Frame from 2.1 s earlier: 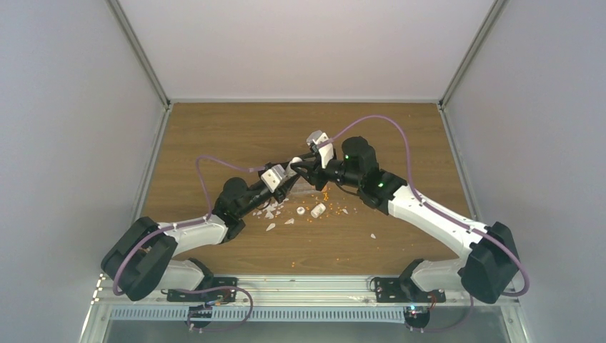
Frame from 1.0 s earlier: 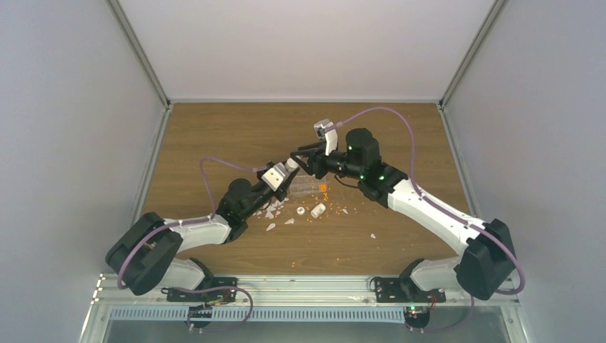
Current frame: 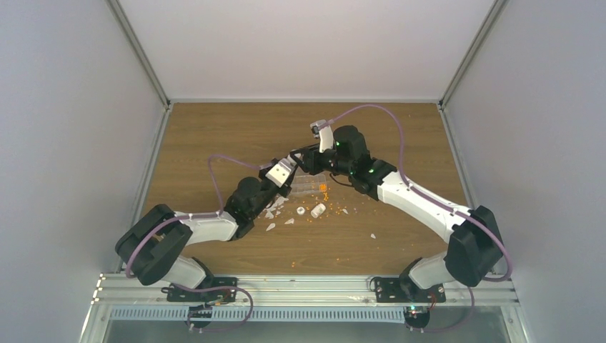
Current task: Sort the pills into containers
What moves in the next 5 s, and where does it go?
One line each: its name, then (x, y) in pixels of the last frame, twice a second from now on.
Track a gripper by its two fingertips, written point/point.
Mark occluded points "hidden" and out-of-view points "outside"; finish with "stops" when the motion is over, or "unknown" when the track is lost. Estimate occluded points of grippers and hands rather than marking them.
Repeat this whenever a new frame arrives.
white pill bottle: (291, 164) (292, 164) (293, 169) (293, 169) (291, 163) (290, 163) (290, 164) (291, 168) (293, 174) (294, 181) (293, 175)
white bottle cap: (294, 157) (294, 157) (297, 163) (297, 164) (294, 158) (294, 157) (294, 158) (295, 162) (297, 169) (299, 176) (297, 170)
left gripper: (285, 158)/(297, 166) (286, 159)/(299, 166) (289, 164)/(301, 173) (289, 165)/(301, 175) (285, 160)/(299, 168) (284, 159)/(299, 167) (284, 159)/(298, 167) (286, 163)/(299, 172) (288, 170)/(301, 180) (291, 176)/(303, 188) (289, 171)/(302, 181)
right gripper: (294, 150)/(291, 155) (296, 150)/(292, 156) (299, 155)/(295, 165) (302, 151)/(297, 162) (303, 140)/(294, 149) (297, 144)/(289, 152) (294, 146)/(287, 155) (293, 152)/(288, 162) (293, 160)/(291, 172) (293, 168)/(294, 183) (294, 162)/(293, 175)

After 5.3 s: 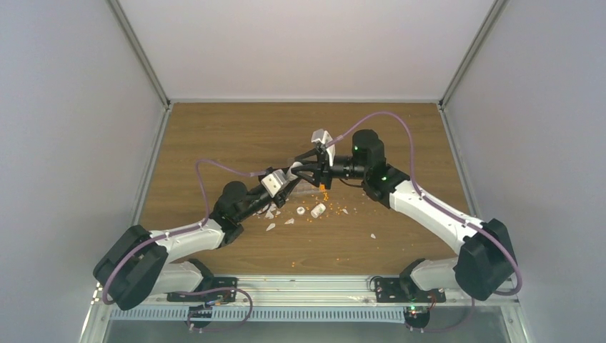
white bottle cap: (296, 167) (296, 165) (300, 169) (304, 175) (309, 178) (322, 187) (330, 200) (330, 218) stops
right gripper: (294, 158)/(292, 171) (294, 157)/(291, 170) (297, 162)/(294, 174) (300, 168)/(300, 181) (305, 170)/(305, 184) (317, 180)/(317, 192) (327, 196)/(324, 201) (326, 215)/(323, 220) (329, 208)/(328, 215) (325, 194)/(322, 202) (320, 180)/(316, 190)

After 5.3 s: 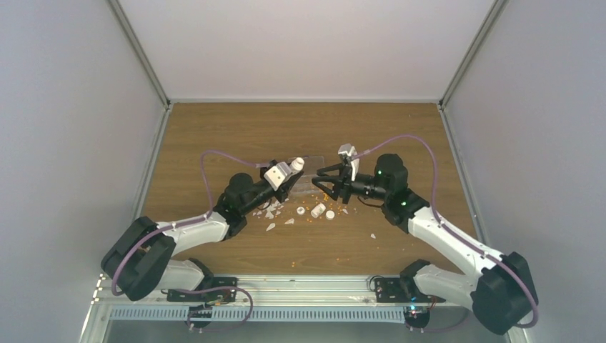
white pill bottle: (296, 166) (298, 167) (300, 168) (305, 166) (310, 162) (316, 157) (329, 163) hidden hidden hidden hidden
left gripper: (291, 163)/(304, 171) (293, 164)/(305, 173) (295, 165)/(306, 175) (296, 165)/(307, 176) (298, 165)/(308, 176) (299, 164)/(309, 175) (305, 156)/(312, 170) (295, 154)/(303, 167) (305, 161)/(308, 175) (312, 162)/(313, 176) (315, 159)/(317, 172)
right gripper: (317, 171)/(312, 181) (313, 169)/(307, 180) (309, 167)/(303, 179) (311, 164)/(303, 175) (315, 160)/(307, 169) (320, 155)/(311, 163) (334, 161)/(326, 167) (326, 178)/(317, 184) (319, 182)/(312, 188) stops

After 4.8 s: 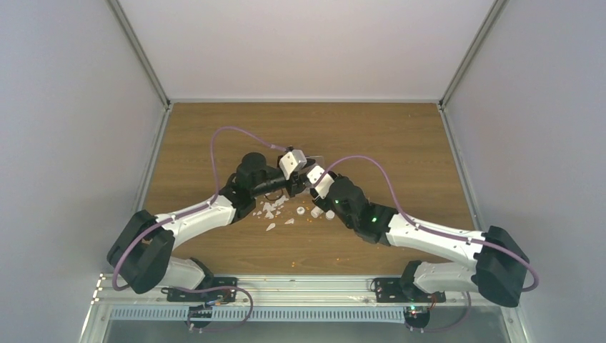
white pill bottle: hidden hidden (316, 177) (310, 170) (299, 159) (293, 156) (293, 162) stops
left gripper: (315, 160)/(317, 174) (314, 157)/(317, 169) (313, 155)/(317, 164) (306, 150)/(311, 158) (294, 143)/(300, 151) (287, 142)/(292, 152) (288, 148)/(291, 160) stops
right gripper: (317, 181)/(310, 189) (317, 177)/(309, 185) (316, 174)/(309, 181) (319, 174)/(313, 183) (323, 177)/(321, 189) (320, 173)/(321, 187) (309, 161)/(310, 176) (302, 157)/(302, 174) (295, 156)/(294, 175) (292, 154)/(293, 172) (291, 153)/(292, 171)

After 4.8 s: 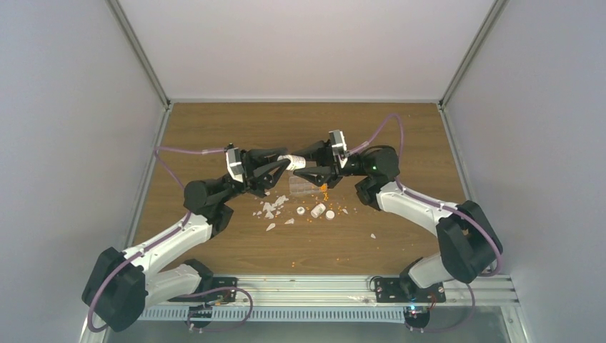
white pill bottle: (294, 163) (294, 163) (294, 162) (295, 160) (295, 157) (307, 162) (308, 168) (309, 173) (309, 177) stops
left gripper: (288, 149)/(291, 161) (288, 149)/(291, 161) (289, 149)/(293, 160) (287, 146)/(292, 159) (285, 143)/(291, 158) (264, 138)/(274, 154) (247, 134)/(259, 146) (234, 130)/(247, 139) stops
right gripper: (291, 153)/(293, 171) (291, 153)/(292, 171) (288, 153)/(290, 171) (289, 151)/(290, 168) (290, 150)/(290, 166) (304, 154)/(301, 170) (307, 163)/(302, 175) (309, 168)/(303, 178) (309, 172)/(303, 181) stops

